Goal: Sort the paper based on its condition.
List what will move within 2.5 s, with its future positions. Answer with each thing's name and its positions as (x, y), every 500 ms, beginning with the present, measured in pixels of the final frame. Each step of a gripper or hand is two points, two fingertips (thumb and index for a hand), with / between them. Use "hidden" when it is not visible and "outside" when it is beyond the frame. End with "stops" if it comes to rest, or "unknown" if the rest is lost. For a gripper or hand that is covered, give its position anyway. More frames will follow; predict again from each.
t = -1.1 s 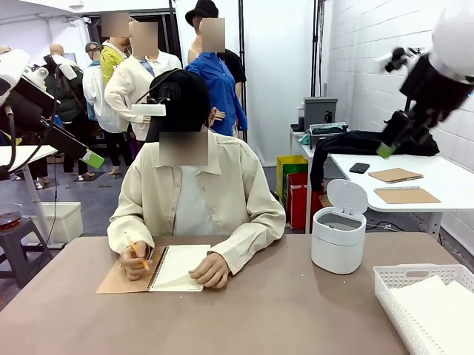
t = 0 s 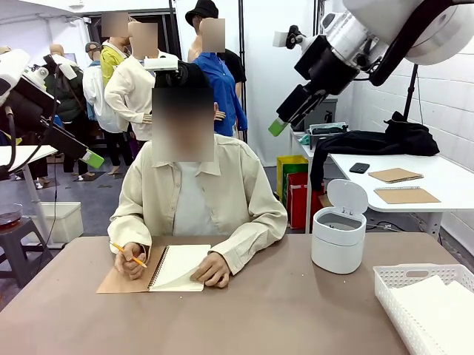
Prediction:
orange pencil: (129, 254) (133, 259) (137, 260) (141, 257) (156, 250) (170, 246)
hand on the left: (131, 258)/(143, 257) (134, 259)/(141, 269) (141, 259)/(145, 271) (145, 256)/(150, 267) (160, 251)/(165, 258) (175, 249)/(178, 255)
robot's right gripper: (289, 126)/(270, 133) (268, 128)/(248, 135) (273, 133)/(254, 142) stops

